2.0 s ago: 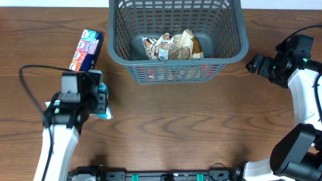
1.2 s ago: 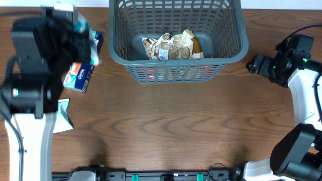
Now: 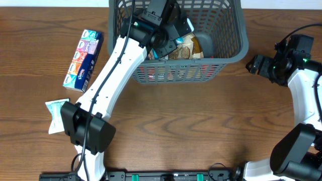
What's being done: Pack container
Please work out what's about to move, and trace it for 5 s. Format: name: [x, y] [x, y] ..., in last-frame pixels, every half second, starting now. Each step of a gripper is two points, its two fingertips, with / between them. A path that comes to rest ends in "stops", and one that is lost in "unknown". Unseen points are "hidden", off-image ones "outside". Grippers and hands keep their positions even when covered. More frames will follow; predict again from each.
teal snack packet: [167, 48] [168, 55] stops
Kleenex tissue multipack: [83, 60] [83, 60] [83, 60] [83, 60] [83, 60] [83, 60] [83, 60] [83, 60] [84, 61] [85, 61] [77, 45]
robot's left gripper: [168, 39]/[170, 42] [160, 24]/[172, 49] [139, 3]/[157, 30] [36, 15]/[74, 22] [43, 20]/[73, 22] [57, 47]/[83, 49] [66, 57]/[89, 60] [66, 54]/[89, 58] [77, 64]/[98, 67] [83, 65]/[90, 65] [80, 56]/[87, 56]

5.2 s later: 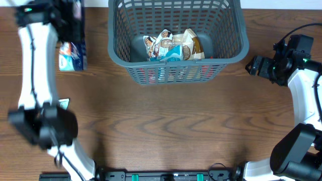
Kleenex tissue multipack: [72, 33] [100, 19] [159, 13] [171, 16] [166, 30] [162, 41] stops
robot's left gripper: [69, 32]/[78, 32] [112, 3]/[122, 9] outside/[158, 7] [160, 9]/[162, 18] [157, 28]/[160, 38] [156, 25]/[161, 45] outside/[154, 18] [48, 5]/[80, 23] [28, 63]/[56, 63] [41, 109]/[67, 102] [32, 123]/[59, 107]

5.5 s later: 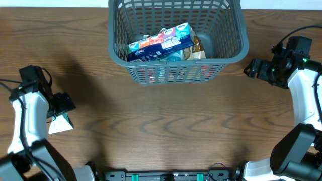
pale mint-green packet: [59, 116] [59, 116] [59, 116] [59, 116] [60, 114] [64, 99] [66, 40] [116, 7] hidden hidden [147, 52]
robot's left gripper: [43, 119]/[68, 108] [42, 109]/[67, 102] [44, 113]/[69, 104] [47, 116]/[70, 107] [56, 113]/[64, 109] [68, 104]/[70, 103] [64, 33]/[66, 33] outside [169, 17]/[169, 18] [167, 11]/[171, 31] outside/[168, 21]

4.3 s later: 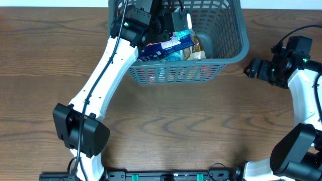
pale mint-green packet: hidden [149, 51] [144, 53] [141, 54] stops
robot's left gripper: [169, 18]/[170, 24] [165, 9]/[171, 32] outside outside [5, 37]/[42, 29] [26, 92]/[57, 78] [49, 97]/[78, 87] [74, 90]/[104, 91] stops
robot's right gripper: [249, 71]/[273, 78] [250, 71]/[273, 78] [250, 69]/[274, 76] [259, 50]/[286, 51] [276, 45]/[310, 48] [242, 95]/[271, 96] [229, 112]/[257, 115] [229, 110]/[257, 113] [229, 110]/[257, 113] [229, 110]/[257, 114] [231, 108]/[259, 112]

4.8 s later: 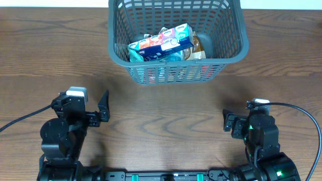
robot's left gripper: [73, 89]/[104, 92] [73, 89]/[104, 92] [73, 89]/[104, 92] [73, 89]/[104, 92] [73, 89]/[104, 92] [73, 89]/[104, 92] [74, 91]/[105, 93] [78, 99]/[108, 102] [71, 100]/[100, 98] [70, 105]/[98, 100] [70, 105]/[98, 101]
robot's right gripper: [229, 110]/[257, 114] [235, 96]/[265, 97] [230, 95]/[259, 94] [230, 99]/[258, 99] stops

